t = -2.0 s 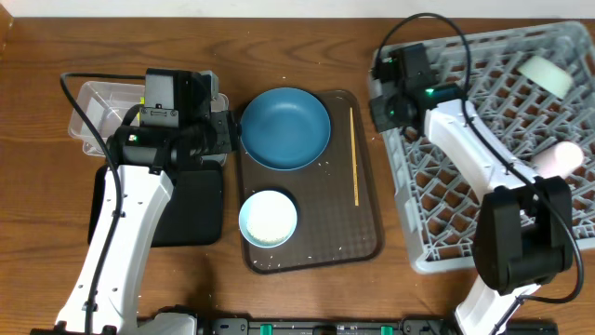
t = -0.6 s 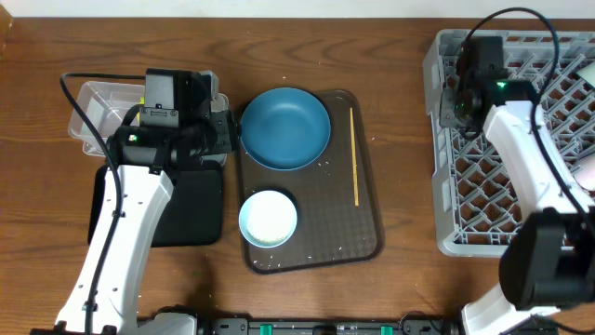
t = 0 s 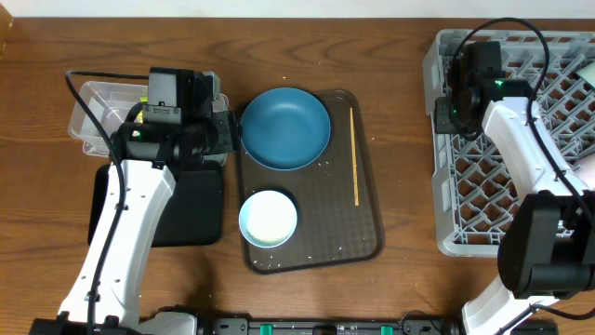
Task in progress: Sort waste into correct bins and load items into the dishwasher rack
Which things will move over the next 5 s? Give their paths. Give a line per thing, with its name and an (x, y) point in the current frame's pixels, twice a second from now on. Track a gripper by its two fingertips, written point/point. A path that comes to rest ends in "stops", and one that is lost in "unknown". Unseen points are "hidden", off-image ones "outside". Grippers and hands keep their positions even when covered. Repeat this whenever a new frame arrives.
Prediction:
grey dishwasher rack: (534, 143) (523, 143) stops
brown serving tray: (310, 181) (310, 181) (310, 181) (310, 181) (310, 181) (321, 178) (331, 175) stops
large dark blue bowl: (285, 128) (285, 128) (285, 128) (285, 128) (285, 128) (299, 125) (309, 123) stops
small light blue bowl: (268, 219) (268, 219) (268, 219) (268, 219) (268, 219) (281, 214) (291, 212) stops
wooden chopstick: (354, 156) (354, 156) (354, 156) (354, 156) (354, 156) (367, 155) (377, 153) (377, 153) (377, 154) (379, 155) (389, 147)
white rice: (270, 221) (270, 221) (270, 221) (270, 221) (270, 221) (282, 216) (292, 213) stops
right gripper: (439, 115)/(450, 115) (430, 114)/(444, 114) (416, 94)/(430, 94) (377, 112)/(391, 109) (357, 136)/(372, 132) (361, 138)/(376, 136) (367, 136)/(381, 135) (368, 136)/(382, 135) (369, 138)/(382, 137) (373, 143)/(382, 143) (386, 140)/(391, 139)

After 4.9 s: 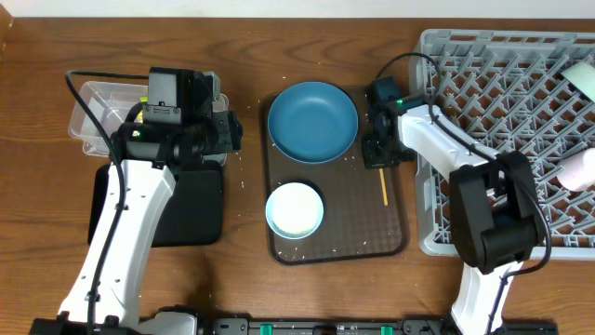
large dark blue bowl: (312, 123) (312, 123) (312, 123) (312, 123) (313, 123) (319, 124) (327, 123) (381, 82) (451, 30) hidden hidden
wooden chopstick: (380, 156) (426, 111) (440, 137) hidden hidden hidden hidden hidden hidden hidden hidden
right gripper: (377, 148)/(382, 147) (423, 108)/(429, 108) (436, 129)/(443, 129) (406, 110)/(417, 108) (376, 99)/(391, 95) (355, 114)/(368, 110) (363, 109)/(370, 106) (414, 74)/(422, 72) (490, 34)/(497, 32) (510, 35)/(518, 34) (531, 37)/(538, 36)

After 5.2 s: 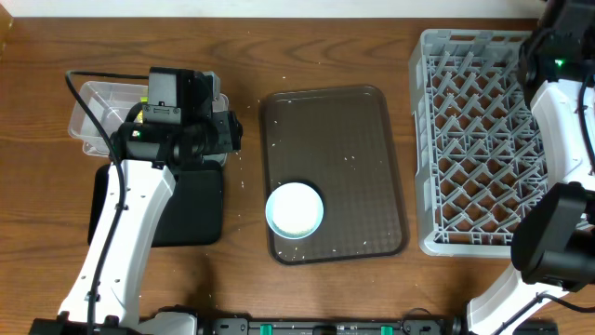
left gripper: (239, 123)/(239, 141) (239, 123)/(239, 141) (239, 123)/(239, 141) (239, 123)/(239, 141) (239, 123)/(239, 141) (239, 123)/(239, 141) (239, 123)/(239, 141) (239, 123)/(239, 141) (251, 132)/(251, 152) (292, 154)/(288, 175) (303, 168)/(297, 184)
right gripper: (539, 37)/(547, 37) (530, 42)/(537, 42) (520, 46)/(527, 46) (509, 52)/(517, 52) (496, 61)/(505, 61) (467, 69)/(479, 69) (434, 75)/(449, 75) (402, 82)/(418, 82) (366, 129)/(381, 124) (362, 140)/(376, 135) (374, 135)/(388, 132)

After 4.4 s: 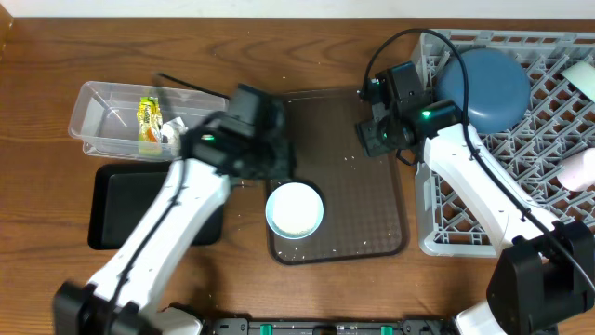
small light blue bowl: (295, 210) (295, 208) (295, 205) (292, 201) (280, 193) (215, 177) (182, 173) (171, 177) (168, 173) stops
white rice: (296, 212) (295, 210) (295, 208) (293, 203) (280, 195) (215, 179) (180, 176) (165, 191) (161, 211) (166, 210) (166, 209)
left gripper: (291, 152)/(287, 174) (302, 166)/(296, 183) (313, 180)/(305, 192) (316, 186)/(309, 193) (303, 178)/(297, 186) (238, 158)/(232, 165) (196, 151)/(192, 158) (172, 160)/(171, 166) (161, 159)/(161, 165) stops
right gripper: (361, 140)/(375, 135) (372, 136)/(386, 132) (383, 131)/(398, 129) (390, 128)/(404, 128) stops

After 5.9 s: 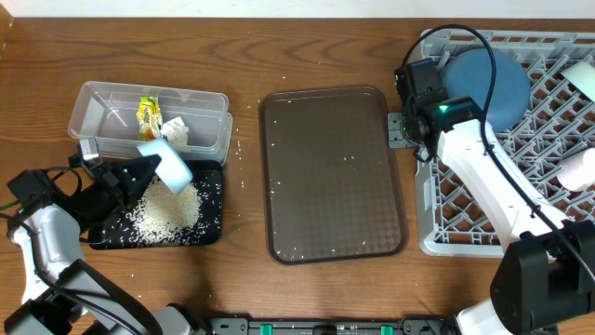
small light blue bowl: (165, 166) (190, 166) (225, 160) (289, 151) (324, 161) (338, 157) (343, 151) (342, 152) (345, 161) (387, 110) (502, 79)
left gripper: (158, 154)/(159, 160) (190, 154)/(190, 161) (233, 151)/(233, 158) (304, 148)/(302, 156) (305, 151)/(301, 165) (270, 156)/(268, 172) (254, 160)/(254, 173) stops
right gripper: (391, 130)/(406, 129) (391, 130)/(406, 129) (391, 129)/(406, 128) (391, 129)/(406, 128) (382, 124)/(397, 123) (364, 139)/(379, 136) (357, 156)/(369, 154) (360, 158)/(369, 156) (361, 161)/(370, 159) (402, 118)/(412, 118) (504, 88)/(512, 91)

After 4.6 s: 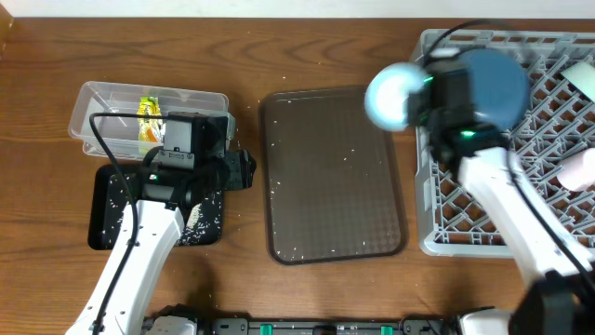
small light blue bowl: (397, 97) (528, 74) hidden hidden hidden hidden (576, 128) (566, 128) (554, 128) hidden (549, 127)
left gripper: (254, 160)/(254, 173) (254, 160)/(254, 173) (254, 160)/(254, 173) (254, 160)/(254, 173) (254, 160)/(254, 173) (254, 160)/(254, 173) (254, 160)/(254, 173) (254, 160)/(254, 173) (254, 158)/(254, 171) (248, 153)/(249, 167) (223, 168)/(224, 182)
right gripper: (413, 107)/(422, 107) (526, 84)/(535, 87) (563, 102)/(572, 107) (563, 105)/(572, 110) (563, 106)/(572, 111) (563, 107)/(572, 112) (553, 108)/(564, 112) (539, 110)/(551, 114) (511, 107)/(525, 111) (471, 103)/(485, 108) (501, 118)/(514, 125)

